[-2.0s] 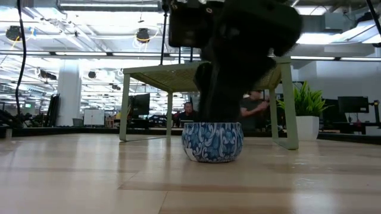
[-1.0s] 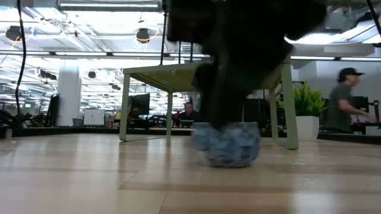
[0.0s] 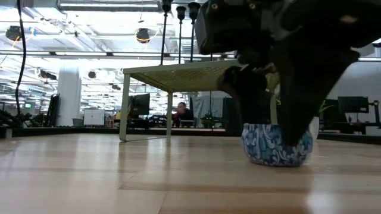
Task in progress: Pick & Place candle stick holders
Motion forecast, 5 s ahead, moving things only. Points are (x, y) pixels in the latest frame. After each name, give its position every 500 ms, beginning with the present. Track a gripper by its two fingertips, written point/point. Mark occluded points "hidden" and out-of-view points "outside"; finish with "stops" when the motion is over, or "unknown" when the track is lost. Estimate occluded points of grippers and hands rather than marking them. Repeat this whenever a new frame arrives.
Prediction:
dark blue floral candle holder: (277, 145) (275, 144) (275, 114) (292, 17) (276, 48) (270, 61) hidden hidden hidden hidden hidden
right gripper: (289, 146)/(256, 146) (300, 164)/(265, 156) (289, 136)/(265, 125) (279, 40)/(278, 26) (277, 53)/(273, 51) (271, 65)/(268, 64) (272, 70)/(268, 69) (270, 71)/(267, 70) (268, 66)/(266, 67) (279, 56)/(276, 53) (325, 31)/(318, 12)

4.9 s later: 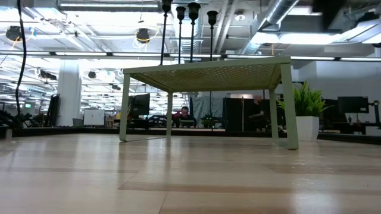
red patterned candle holder: hidden hidden hidden hidden hidden hidden hidden (290, 42) (273, 46) (252, 52) (232, 58)
right gripper: (325, 31)/(318, 12) outside outside outside outside outside outside (289, 37)/(287, 39) (271, 43)/(272, 44) (248, 49)/(252, 51) (225, 55)/(233, 57)

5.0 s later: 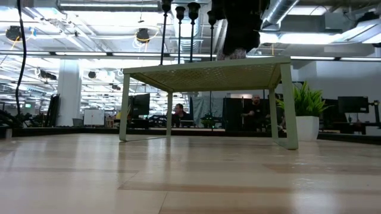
light blue patterned candle holder: hidden hidden hidden hidden hidden hidden hidden hidden hidden (312, 34) (284, 40)
right gripper: (225, 55)/(233, 57) outside outside outside outside outside outside outside outside (309, 32)/(311, 31) (280, 39)/(285, 38)

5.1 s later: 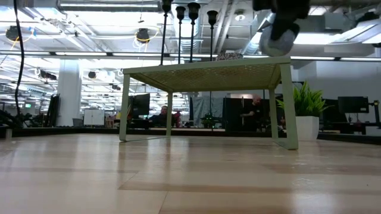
light blue patterned candle holder: (277, 41) (264, 52) (264, 52) (263, 52) (261, 52) (260, 52) (257, 59) (260, 59) (263, 58) stops
right gripper: (273, 40)/(278, 39) (260, 52)/(266, 51) (259, 53)/(265, 52) (258, 53)/(264, 52) (257, 52)/(263, 52) (255, 53)/(261, 52) (253, 64)/(258, 61) (255, 41)/(262, 36) (258, 18)/(267, 11) outside (333, 0)/(318, 0)

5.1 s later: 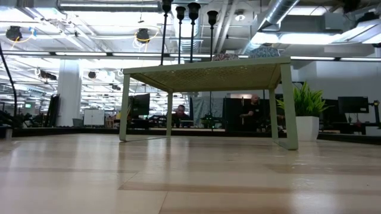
right gripper: (333, 0)/(318, 0) (327, 0)/(309, 3) (324, 0)/(309, 12) (315, 5)/(300, 26) (310, 15)/(297, 39) (307, 26)/(297, 47) (305, 36)/(296, 55) (304, 42)/(295, 59) stops

